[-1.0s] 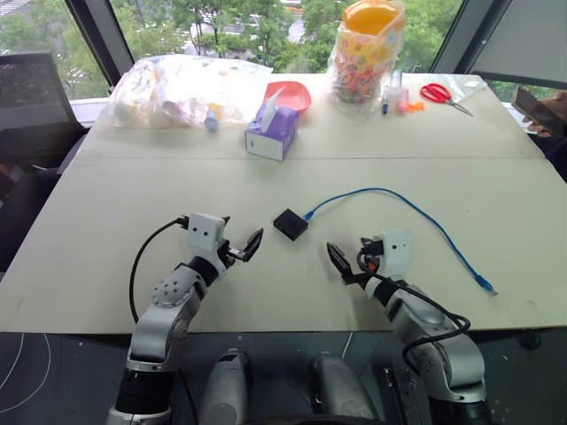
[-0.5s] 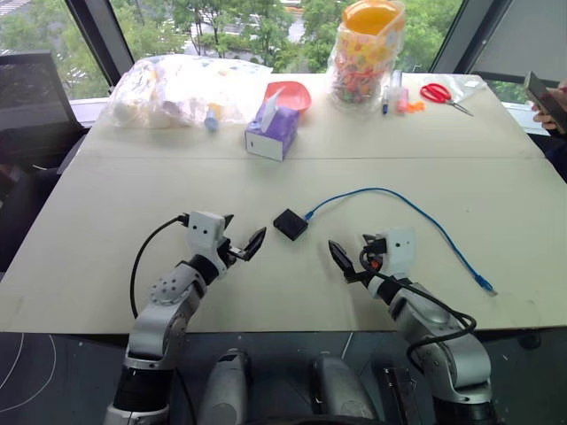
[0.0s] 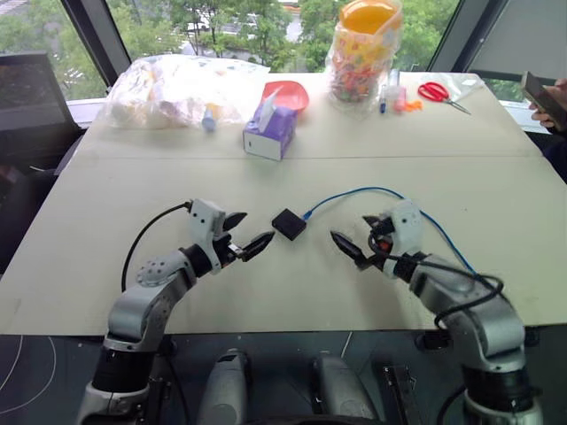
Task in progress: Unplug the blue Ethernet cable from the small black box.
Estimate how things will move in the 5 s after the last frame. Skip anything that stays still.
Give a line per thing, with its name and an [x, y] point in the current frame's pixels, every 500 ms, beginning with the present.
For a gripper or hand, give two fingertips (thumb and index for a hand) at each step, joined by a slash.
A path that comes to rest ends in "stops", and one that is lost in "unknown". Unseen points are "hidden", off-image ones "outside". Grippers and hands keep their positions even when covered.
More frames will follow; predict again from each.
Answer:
small black box: [291, 225] [291, 225] [291, 225] [283, 224] [263, 174] [282, 151] [285, 157] [284, 158] [284, 162] [275, 167] [273, 173]
blue Ethernet cable: [412, 205] [412, 205] [412, 205] [406, 207] [390, 198] [400, 200] [402, 202] [402, 203] [403, 204] [399, 205] [398, 207]
left gripper: [247, 213]/[275, 232] [244, 218]/[268, 239] [238, 225]/[261, 248] [223, 218]/[250, 239] [246, 177]/[272, 198] [267, 157]/[287, 177] [270, 161]/[290, 183] [269, 164]/[287, 187] [264, 168]/[280, 190] [277, 166]/[291, 187] [284, 175]/[289, 182]
right gripper: [330, 231]/[362, 217] [323, 228]/[334, 209] [315, 228]/[307, 206] [304, 221]/[299, 214] [282, 175]/[281, 171] [302, 162]/[303, 157] [306, 166]/[307, 160] [305, 166]/[307, 161] [305, 168]/[307, 163] [296, 174]/[297, 168] [295, 178]/[296, 172]
human hand: [545, 88]/[530, 105] [549, 88]/[533, 106] [554, 89]/[537, 108] [536, 88]/[521, 105] [555, 92]/[538, 111] [556, 95]/[540, 113] stops

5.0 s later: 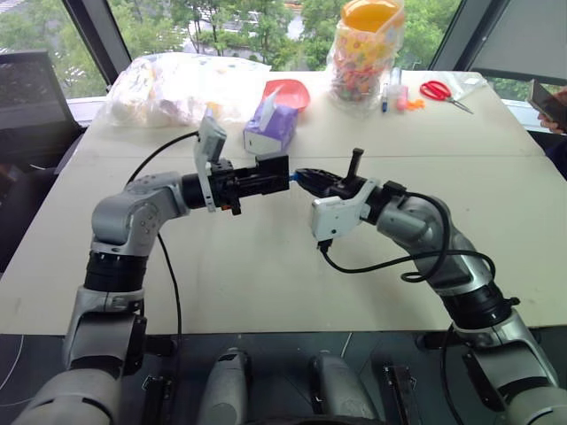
small black box: [273, 173] [260, 180] [250, 186] [252, 187] [257, 186] [258, 186] [257, 187] [262, 187] [276, 189] [287, 187] [283, 195]
blue Ethernet cable: [398, 207] [386, 211] [377, 218] [377, 222] [379, 223] [379, 225] [380, 229] [389, 230] [412, 229] [431, 228] [436, 227]
left gripper: [284, 175]/[289, 182] [272, 182]/[274, 189] [263, 188]/[265, 195] [266, 190]/[268, 198] [271, 190]/[273, 198] [272, 190]/[274, 198] [271, 190]/[273, 198] [274, 190]/[276, 199] [283, 189]/[287, 199] [291, 185]/[297, 197] [282, 189]/[295, 203]
right gripper: [295, 178]/[296, 172] [302, 198]/[305, 178] [299, 197]/[303, 178] [284, 203]/[287, 192] [276, 206]/[280, 191] [273, 206]/[278, 192] [275, 204]/[279, 195] [284, 199]/[288, 192] [305, 188]/[306, 182] [320, 179]/[322, 174] [331, 178]/[353, 178]

